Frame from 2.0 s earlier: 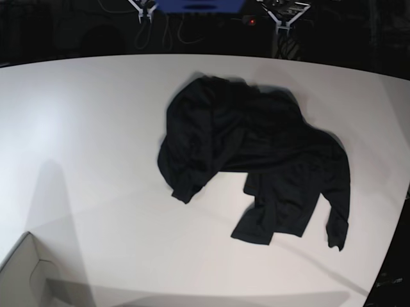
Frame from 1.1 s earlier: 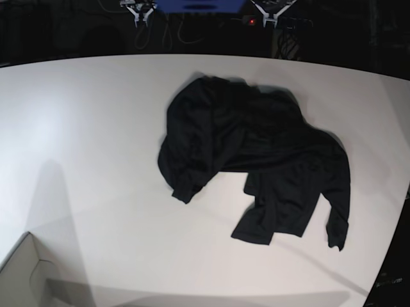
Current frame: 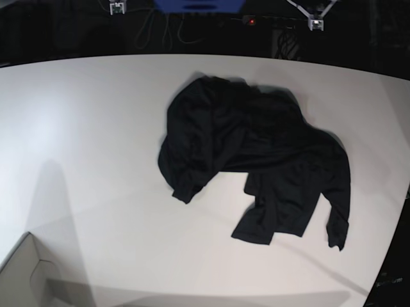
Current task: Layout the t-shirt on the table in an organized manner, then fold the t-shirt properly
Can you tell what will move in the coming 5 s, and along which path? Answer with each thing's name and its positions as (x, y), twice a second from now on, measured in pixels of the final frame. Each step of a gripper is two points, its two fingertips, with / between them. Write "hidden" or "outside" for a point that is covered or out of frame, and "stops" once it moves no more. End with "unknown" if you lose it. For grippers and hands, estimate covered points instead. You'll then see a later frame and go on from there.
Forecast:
black long-sleeve t-shirt: (258, 152) (258, 152) (258, 152) (258, 152) (258, 152) (258, 152) (258, 152) (254, 154) (238, 158) (216, 158) (216, 158)
robot's left gripper: (303, 10)/(303, 10) (316, 14)/(316, 14) (346, 44)/(345, 44) (345, 63)/(345, 63) (385, 120)/(375, 125) (391, 117)/(371, 125) (397, 93)/(378, 100) (398, 97)/(378, 104) (400, 113)/(380, 121) (367, 140)/(343, 147) (311, 165)/(281, 168)
robot's right gripper: outside (95, 19)/(94, 19) (111, 69)/(110, 69) (158, 113)/(157, 113) (180, 150)/(162, 152) (200, 163)/(178, 166) (200, 169)/(180, 172) (171, 186)/(169, 186) (74, 165)/(73, 164) (73, 127)/(65, 124) (70, 114)/(59, 109)

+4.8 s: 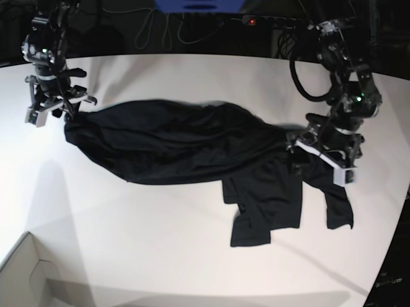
black long-sleeve t-shirt: (216, 158) (216, 158) (216, 158) (216, 158) (216, 158) (216, 158) (216, 158) (217, 161) (222, 177) (227, 194) (231, 204)
robot's left gripper: (328, 168)/(296, 171) (305, 167)/(276, 171) (300, 159)/(272, 164) (285, 160)/(272, 162) (279, 175)/(278, 175) (279, 180)/(279, 180) (303, 176)/(292, 181) (290, 175)/(279, 180) (286, 218)/(286, 218) outside outside
robot's right gripper: (69, 121)/(57, 116) (70, 113)/(58, 108) (70, 113)/(59, 108) (71, 113)/(59, 108) (71, 113)/(59, 108) (71, 113)/(60, 108) (71, 113)/(60, 108) (71, 114)/(60, 109) (71, 113)/(60, 109) (59, 109)/(48, 105) (58, 107)/(46, 102)

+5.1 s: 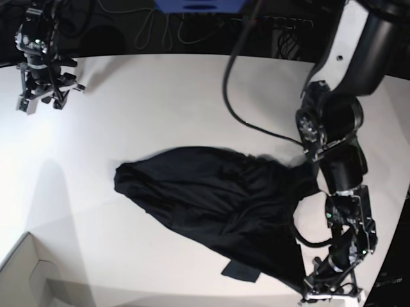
black long-sleeve t-shirt: (232, 204) (237, 205) (237, 205) (237, 205) (235, 201) (255, 191) (257, 189) (258, 189) (258, 189) (259, 185) (257, 175)
robot's left gripper: (303, 303)/(303, 303) (334, 241)/(314, 257) (306, 219)/(279, 222) (288, 226)/(287, 226) (286, 185)/(285, 185) (369, 171)/(368, 171) (364, 141)/(363, 141) (352, 133)/(352, 132) (352, 128)/(352, 128) (352, 129)/(351, 129) (347, 127)/(347, 127)
robot's right gripper: (59, 106)/(48, 101) (59, 105)/(48, 100) (59, 106)/(47, 101) (59, 107)/(47, 101) (57, 107)/(46, 102) (92, 134)/(75, 131) (162, 146)/(143, 148) (218, 157)/(198, 164) (221, 164)/(202, 170) (215, 166)/(213, 166) (164, 146)/(162, 146)

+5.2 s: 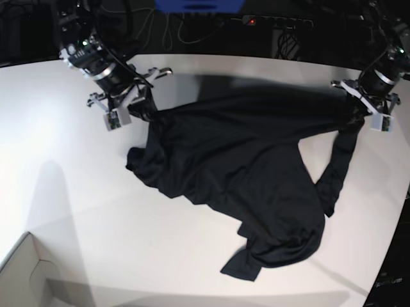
black long-sleeve t-shirt: (252, 166) (246, 158) (240, 152) (233, 147) (227, 143) (226, 142) (226, 142) (232, 146) (213, 135) stops
robot's left gripper: (344, 121)/(344, 121) (347, 143)/(346, 143) (361, 171)/(344, 169) (331, 214)/(314, 219) (315, 221)/(297, 230) (316, 212)/(301, 221) (305, 213)/(304, 214) (382, 194)/(382, 195) (399, 155)/(399, 155) (360, 138)/(359, 142) (338, 130)/(328, 142)
robot's right gripper: (154, 121)/(152, 122) (148, 85)/(147, 85) (126, 79)/(124, 79) (119, 80)/(118, 80) (112, 81)/(111, 81) (113, 78)/(111, 78) (112, 79)/(111, 79) (87, 90)/(86, 90) (85, 92)/(84, 92) (85, 93)/(78, 93) (87, 93)/(75, 92)

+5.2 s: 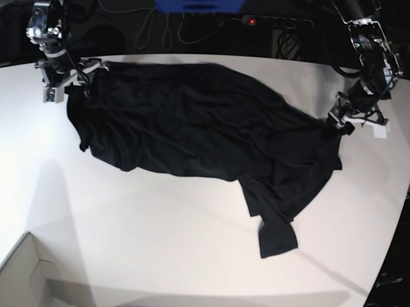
black long-sleeve t-shirt: (211, 134) (211, 134) (210, 134) (218, 147) (221, 162) (206, 192) (198, 245) (202, 301) (195, 253) (196, 200) (196, 187)
robot's left gripper: (338, 126)/(326, 138) (345, 123)/(336, 137) (324, 136)/(317, 143) (340, 140)/(339, 141) (371, 188)/(370, 189) (375, 256)/(374, 257) outside outside (341, 270)/(341, 271) (331, 158)/(330, 159) (339, 143)/(334, 154)
robot's right gripper: (91, 94)/(72, 92) (77, 106)/(57, 102) (84, 94)/(66, 90) (87, 91)/(78, 89) (64, 131)/(64, 131) (51, 204)/(50, 204) (29, 281)/(28, 281) outside (34, 247)/(34, 247) (70, 155)/(69, 155) (72, 130)/(63, 129)

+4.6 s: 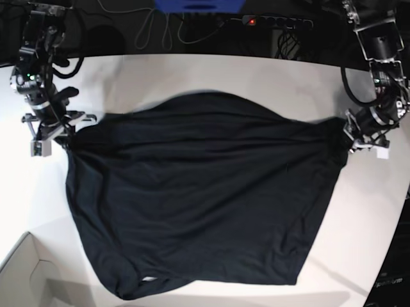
black long-sleeve t-shirt: (196, 189) (196, 186) (196, 185) (196, 185) (196, 185) (196, 178) (190, 167) (187, 162) stops
robot's left gripper: (334, 152)/(334, 153) (343, 140)/(338, 153) (361, 122)/(355, 136) (359, 112)/(352, 125) (384, 137)/(376, 150) (376, 131)/(370, 145) (364, 123)/(355, 138) (355, 104)/(342, 116) (346, 102)/(345, 103) (343, 84)/(342, 84) (357, 92)/(341, 97)
robot's right gripper: (70, 149)/(69, 149) (68, 132)/(59, 131) (67, 128)/(57, 126) (118, 122)/(104, 121) (159, 121)/(143, 121) (145, 99)/(143, 99) (131, 78)/(130, 78) (132, 82)/(129, 82) (132, 86)/(129, 86) stops

